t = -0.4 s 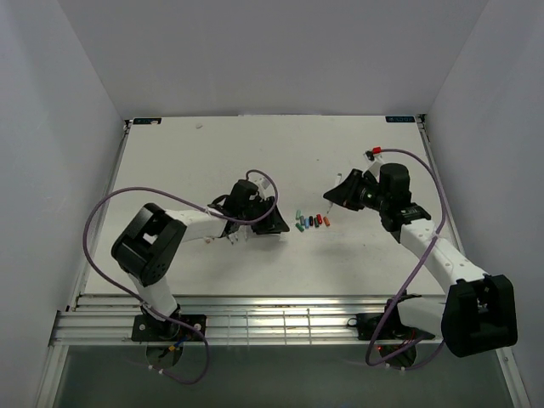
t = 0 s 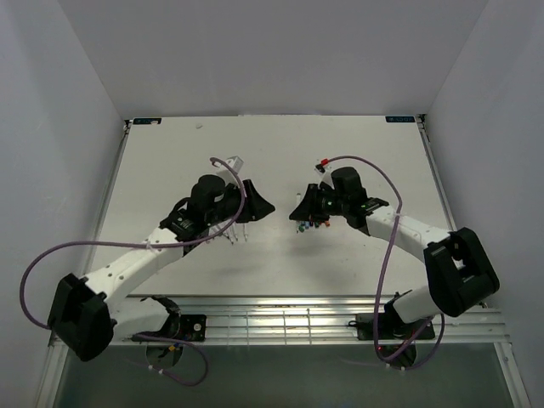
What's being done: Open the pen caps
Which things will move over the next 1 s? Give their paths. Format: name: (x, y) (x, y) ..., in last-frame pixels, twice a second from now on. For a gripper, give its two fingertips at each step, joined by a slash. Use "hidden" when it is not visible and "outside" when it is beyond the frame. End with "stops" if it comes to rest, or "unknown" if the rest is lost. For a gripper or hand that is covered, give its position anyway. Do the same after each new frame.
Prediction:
white uncapped pen: (298, 212) (266, 216) (253, 219)
robot's left gripper: (264, 208)/(274, 208) (242, 221)/(253, 220) (240, 228)/(252, 227)
robot's right gripper: (291, 216)/(293, 216) (258, 220)/(259, 220) (249, 222)/(252, 222)

